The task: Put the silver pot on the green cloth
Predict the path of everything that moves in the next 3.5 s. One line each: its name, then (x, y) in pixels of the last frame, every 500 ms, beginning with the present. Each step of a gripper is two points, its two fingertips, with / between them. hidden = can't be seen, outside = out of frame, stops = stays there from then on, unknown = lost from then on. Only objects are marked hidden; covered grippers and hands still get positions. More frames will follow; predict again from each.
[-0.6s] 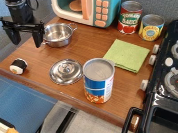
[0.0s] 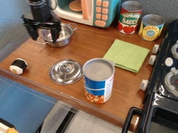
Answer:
silver pot: (57, 35) (56, 37) (54, 39) (54, 40) (83, 40) (117, 43) (125, 47) (127, 49)
black robot gripper: (35, 40)/(54, 43) (46, 41)/(59, 43) (56, 41)/(64, 44) (66, 41)/(69, 43) (97, 43)/(100, 45) (131, 47)/(136, 49) (139, 52)/(143, 54) (138, 55)/(146, 58)

